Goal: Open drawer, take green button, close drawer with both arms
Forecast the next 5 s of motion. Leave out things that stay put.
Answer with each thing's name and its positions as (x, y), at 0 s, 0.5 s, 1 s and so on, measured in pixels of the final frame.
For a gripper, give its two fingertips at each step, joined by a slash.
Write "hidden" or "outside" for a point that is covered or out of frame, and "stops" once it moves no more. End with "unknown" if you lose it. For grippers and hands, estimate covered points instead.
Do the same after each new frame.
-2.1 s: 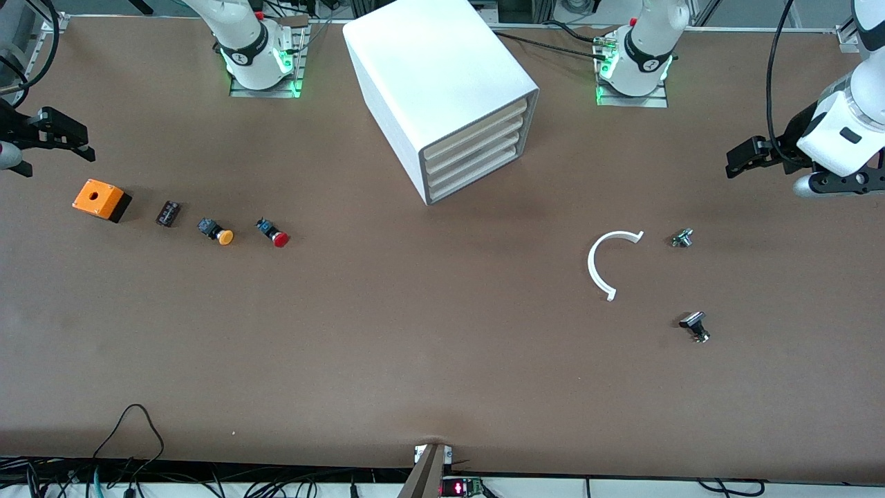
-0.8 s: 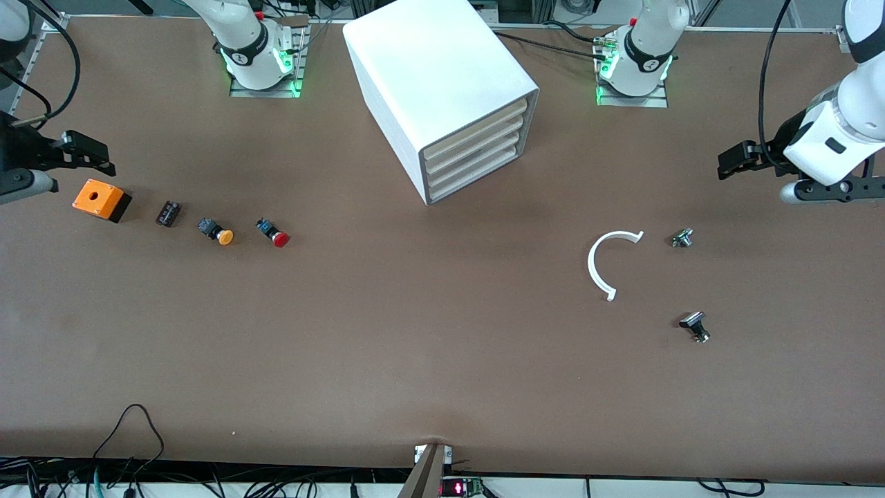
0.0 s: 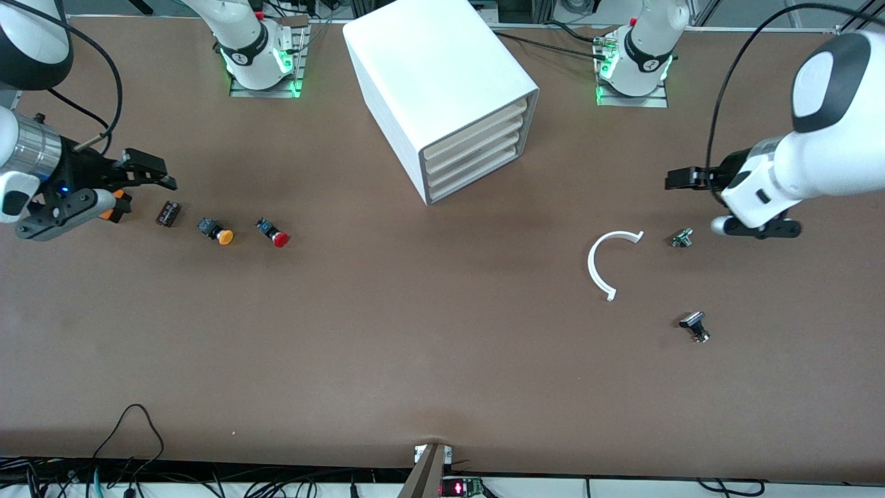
white drawer: (454, 126) (454, 126) (454, 126) (454, 126) (454, 126) (454, 126) (455, 128) (459, 136) (471, 155) (485, 179) (488, 183)
green push button: hidden hidden hidden hidden hidden hidden hidden (472, 163) (483, 181) (499, 206) (502, 211)
robot's left gripper: (667, 184)/(711, 186) (604, 179)/(637, 184) (539, 168)/(565, 174) (511, 155)/(529, 166) (493, 143)/(505, 159) (488, 141)/(495, 150) (489, 142)/(491, 145) (495, 151)/(496, 154) (512, 181)/(513, 183) (524, 204)/(527, 206) (549, 225)/(562, 238)
robot's right gripper: (128, 206)/(171, 186) (152, 225)/(195, 203) (161, 246)/(202, 221) (179, 250)/(219, 222) (186, 257)/(224, 230) (191, 260)/(230, 231) (195, 262)/(234, 232) (216, 270)/(256, 238) (262, 266)/(298, 230) (327, 250)/(356, 209) (400, 238)/(417, 196)

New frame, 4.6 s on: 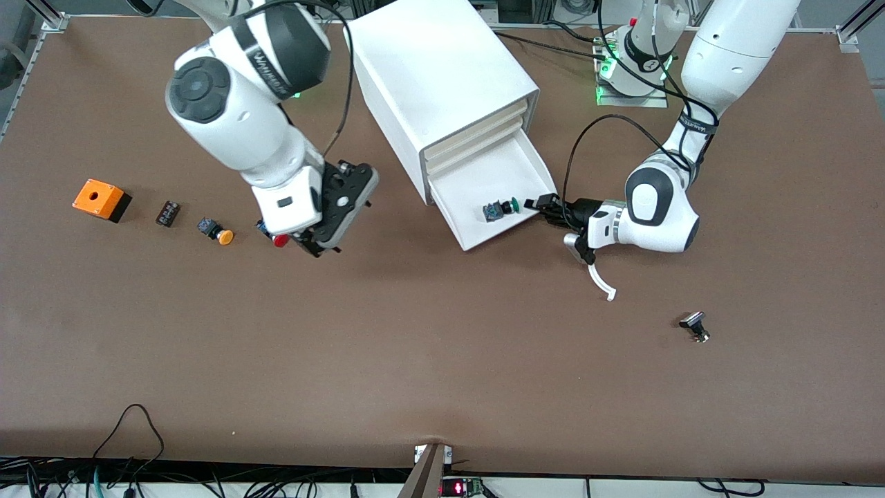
robot's left gripper: (525, 205)/(528, 209) (556, 227)/(572, 241) (653, 230)/(688, 247) (727, 194)/(776, 214) (760, 165)/(820, 178) (753, 167)/(812, 173) (756, 172)/(814, 177) (759, 181)/(818, 185) (777, 187)/(837, 189) stops
robot's right gripper: (334, 249)/(362, 207) (405, 239)/(421, 196) (456, 235)/(464, 193) (486, 215)/(484, 176) (485, 223)/(480, 186) (492, 230)/(485, 195) (499, 230)/(491, 196) (495, 234)/(487, 201) (496, 232)/(488, 202) (501, 228)/(494, 205) (504, 228)/(499, 214)

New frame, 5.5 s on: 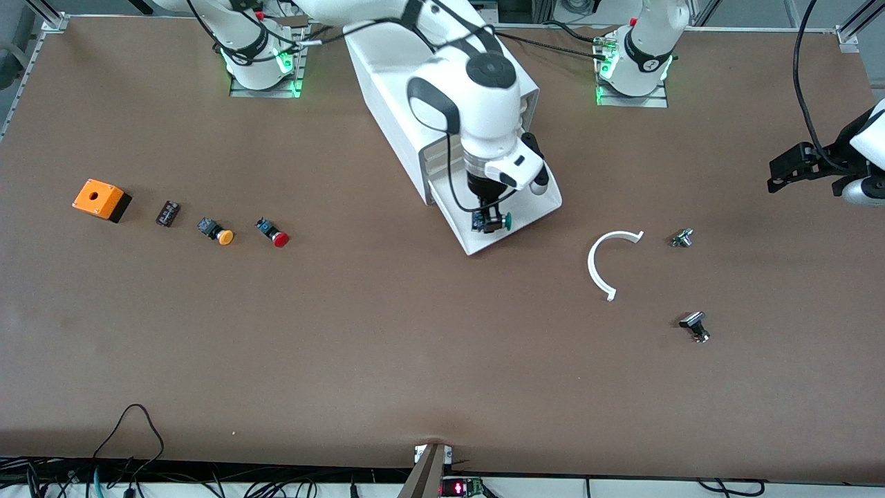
green push button: (491, 221) (414, 262) (351, 290) hidden hidden (241, 301) stops
robot's left gripper: (771, 187)/(831, 190) (771, 187)/(831, 190) (770, 187)/(830, 190) (763, 189)/(822, 193) (727, 208)/(780, 214) (710, 212)/(762, 215) (684, 217)/(734, 213) (630, 238)/(672, 230) (550, 245)/(585, 231) (520, 249)/(551, 232) (514, 250)/(543, 232)
robot's right gripper: (487, 232)/(484, 217) (403, 277)/(409, 260) (316, 296)/(330, 281) (257, 308)/(271, 296) (235, 307)/(244, 292) (232, 303)/(239, 288) (233, 313)/(246, 280) (234, 317)/(251, 278) (221, 304)/(238, 259) (233, 291)/(255, 244) (239, 278)/(275, 248)

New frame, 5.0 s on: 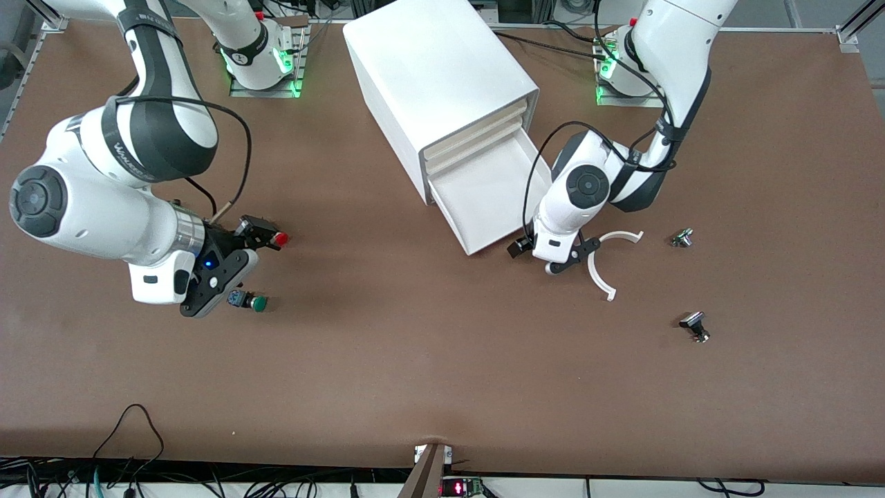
white drawer: (489, 185) (479, 166) (467, 146) (457, 131) stops
robot's left gripper: (515, 251)/(544, 233) (502, 231)/(532, 214) (483, 195)/(514, 179) (474, 180)/(504, 163) (470, 173)/(500, 157) (474, 179)/(503, 161) (531, 231)/(566, 216) (619, 210)/(666, 202) (716, 159)/(773, 159) (731, 166)/(787, 165) (739, 172)/(797, 172)
robot's right gripper: (239, 280)/(274, 248) (202, 269)/(246, 252) (76, 232)/(130, 222) (32, 185)/(91, 173) (24, 188)/(83, 172) (14, 180)/(75, 164) outside/(47, 131) outside/(56, 138) outside/(62, 132) (7, 148)/(68, 133) (10, 150)/(71, 135)

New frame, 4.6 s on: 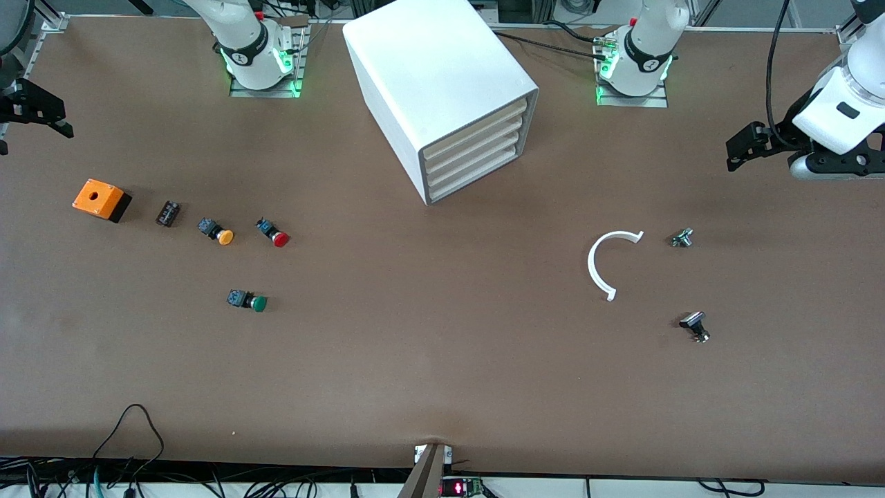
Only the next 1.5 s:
robot's left gripper: (731, 166)/(787, 165) (744, 175)/(801, 174) (744, 184)/(801, 183) (744, 185)/(801, 183)

